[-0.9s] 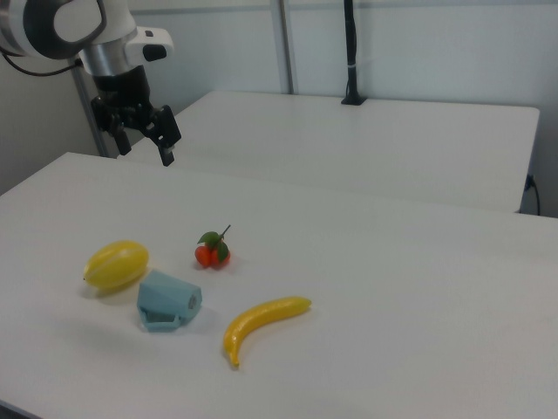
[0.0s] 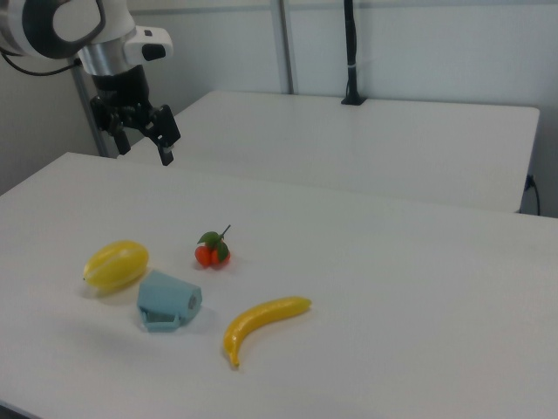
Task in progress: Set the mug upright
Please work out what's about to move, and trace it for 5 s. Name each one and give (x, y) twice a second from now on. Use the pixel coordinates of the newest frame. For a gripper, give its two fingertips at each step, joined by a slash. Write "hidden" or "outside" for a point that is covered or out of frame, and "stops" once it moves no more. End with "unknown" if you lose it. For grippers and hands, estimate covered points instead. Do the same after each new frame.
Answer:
gripper: (170, 164)/(131, 154) (170, 163)/(131, 154) (129, 156)/(89, 148) (72, 168)/(37, 167) (86, 217)/(55, 224) (117, 248)/(91, 259) (147, 262)/(120, 274) (164, 274)/(137, 285) (183, 277)/(157, 289) (191, 289)/(176, 297) (187, 288)/(184, 289)

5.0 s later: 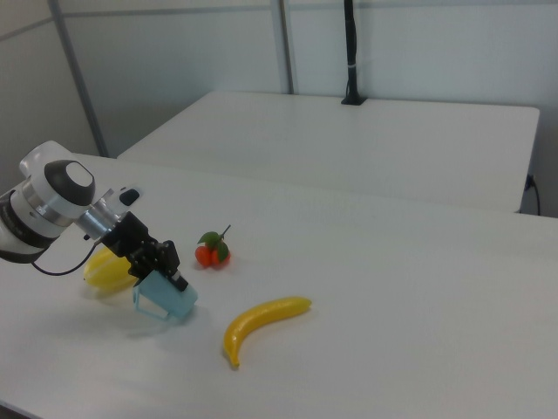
light blue hexagonal mug: (165, 294) (159, 262) (154, 229) (165, 237) (180, 252) (195, 268) stops
gripper: (187, 288)/(184, 289) (185, 269)/(183, 269) (174, 231)/(172, 231) (203, 223)/(200, 222) (223, 250)/(220, 250) (223, 275)/(221, 275) (221, 278)/(217, 278) (228, 254)/(194, 251) (197, 198)/(155, 190) (146, 168)/(111, 154) (177, 157)/(138, 146)

